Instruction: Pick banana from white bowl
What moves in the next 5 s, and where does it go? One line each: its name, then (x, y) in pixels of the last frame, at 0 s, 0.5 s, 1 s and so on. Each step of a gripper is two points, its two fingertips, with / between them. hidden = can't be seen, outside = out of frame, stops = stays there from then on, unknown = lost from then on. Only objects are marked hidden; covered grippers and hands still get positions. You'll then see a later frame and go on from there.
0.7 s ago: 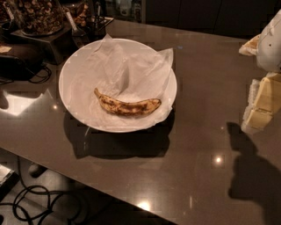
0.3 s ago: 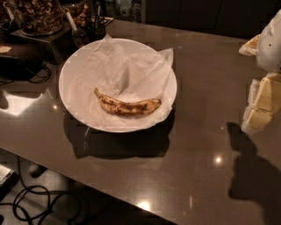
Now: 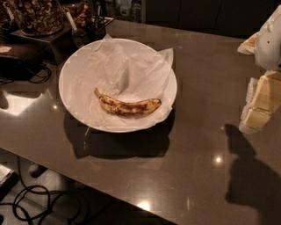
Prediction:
robot gripper: (246, 131)/(239, 50) (211, 135)/(206, 47) (184, 132)/(182, 45) (159, 126)/(160, 44) (143, 121)/(147, 44) (136, 117)/(142, 44) (129, 113)/(138, 48) (123, 108)/(134, 52) (122, 110)/(133, 60) (124, 112)/(133, 68) (124, 111)/(132, 73)

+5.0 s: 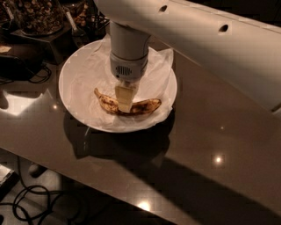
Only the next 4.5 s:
brown-spotted banana: (127, 107) (127, 107) (128, 107) (129, 106) (130, 105) (129, 105) (128, 104) (127, 105) (126, 107) (126, 114)
robot gripper: (124, 111)/(132, 73) (124, 115)/(129, 80) (125, 116)/(128, 87) (126, 117)/(129, 93) (128, 117)/(129, 99) (127, 117)/(129, 99) (127, 117)/(128, 99) (127, 119)/(128, 99) (126, 122)/(128, 101) (126, 131)/(128, 107)

